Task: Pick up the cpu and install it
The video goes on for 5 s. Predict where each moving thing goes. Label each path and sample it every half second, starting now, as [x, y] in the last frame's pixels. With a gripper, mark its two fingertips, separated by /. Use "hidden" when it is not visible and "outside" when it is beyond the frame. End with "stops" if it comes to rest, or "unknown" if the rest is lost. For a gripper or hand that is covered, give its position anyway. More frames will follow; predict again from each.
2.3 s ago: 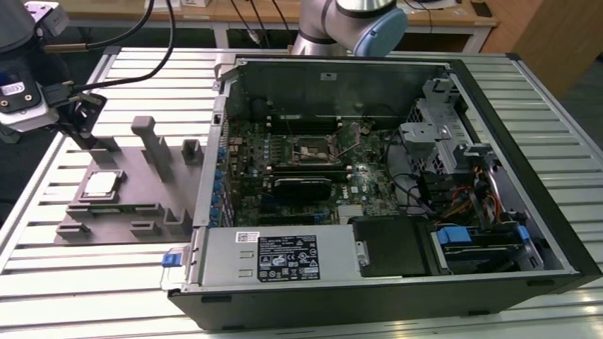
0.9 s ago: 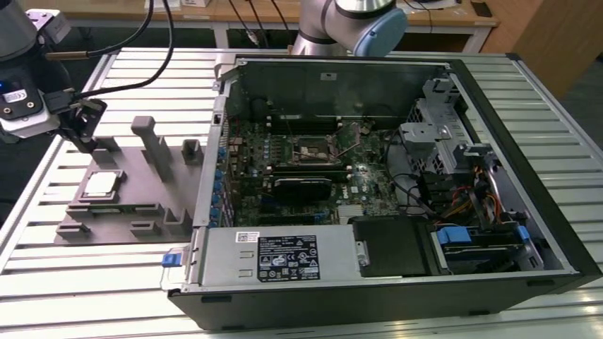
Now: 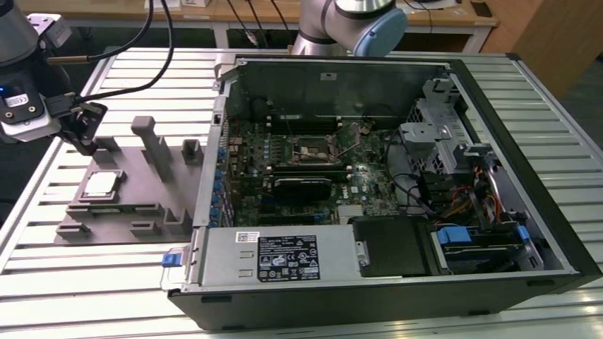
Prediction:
gripper: [92, 151]/[92, 151] [92, 153]/[91, 153] [91, 154]/[90, 154] [90, 155]/[90, 155] [90, 157]/[90, 157] [90, 158]/[89, 158] [90, 161]/[90, 161] [92, 165]/[91, 165] [94, 169]/[94, 169] [96, 172]/[96, 172] [98, 174]/[97, 174]

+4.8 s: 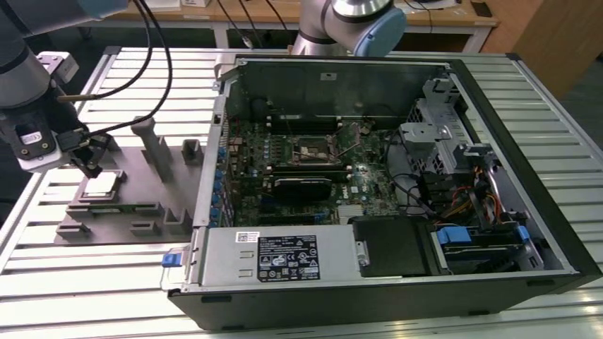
gripper: [97, 174]/[97, 174] [98, 176]/[98, 176] [100, 177]/[99, 177] [101, 179]/[101, 179] [101, 179]/[101, 179] [102, 179]/[100, 179] [108, 179]/[95, 179] [113, 179]/[88, 178] stops

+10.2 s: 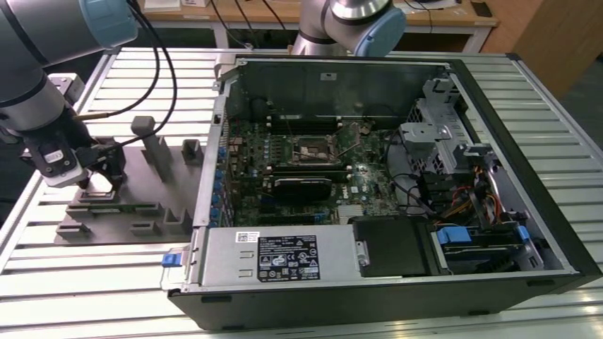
silver square CPU: [100, 183] [100, 183] [100, 183] [100, 183] [100, 183] [100, 182] [99, 180] [97, 178] [94, 175] [93, 173] [91, 171]
gripper: [119, 183]/[90, 184] [119, 183]/[90, 184] [119, 184]/[90, 184] [118, 184]/[92, 185] [118, 184]/[92, 185] [118, 184]/[92, 184] [116, 182]/[90, 182] [114, 179]/[88, 180] [112, 176]/[86, 177] [110, 174]/[84, 174] [110, 172]/[83, 173]

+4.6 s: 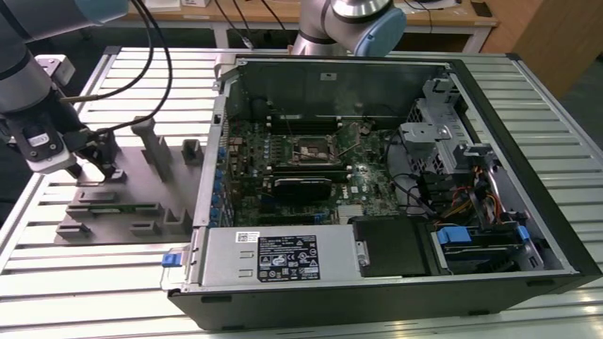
silver square CPU: [92, 172] [91, 171] [89, 169] [88, 167] [86, 163] [83, 160] [79, 158] [77, 154] [74, 150] [71, 147] [69, 143]
gripper: [110, 173]/[84, 174] [109, 172]/[83, 173] [108, 170]/[81, 171] [107, 168]/[80, 169] [105, 165]/[77, 166] [103, 162]/[75, 163] [100, 158]/[72, 159] [98, 155]/[69, 156] [95, 151]/[66, 152] [93, 148]/[63, 149] [90, 144]/[61, 145]

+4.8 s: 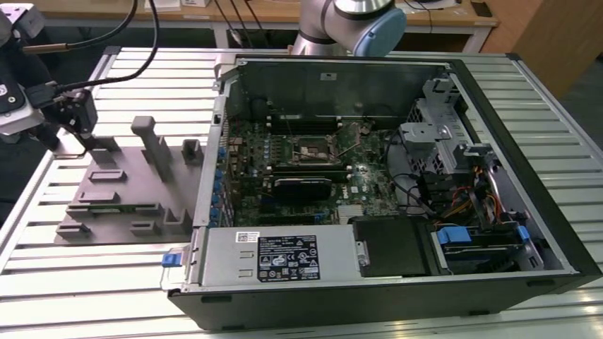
silver square CPU: [70, 144] [67, 141] [65, 138] [63, 135] [60, 132] [58, 128] [54, 124] [51, 120] [47, 115] [44, 110] [40, 105]
gripper: [91, 146]/[62, 146] [89, 142]/[59, 143] [87, 139]/[57, 140] [85, 135]/[54, 136] [83, 132]/[52, 133] [81, 129]/[49, 130] [78, 125]/[46, 126] [75, 120]/[43, 121] [72, 116]/[39, 116] [69, 111]/[36, 112] [66, 106]/[32, 107]

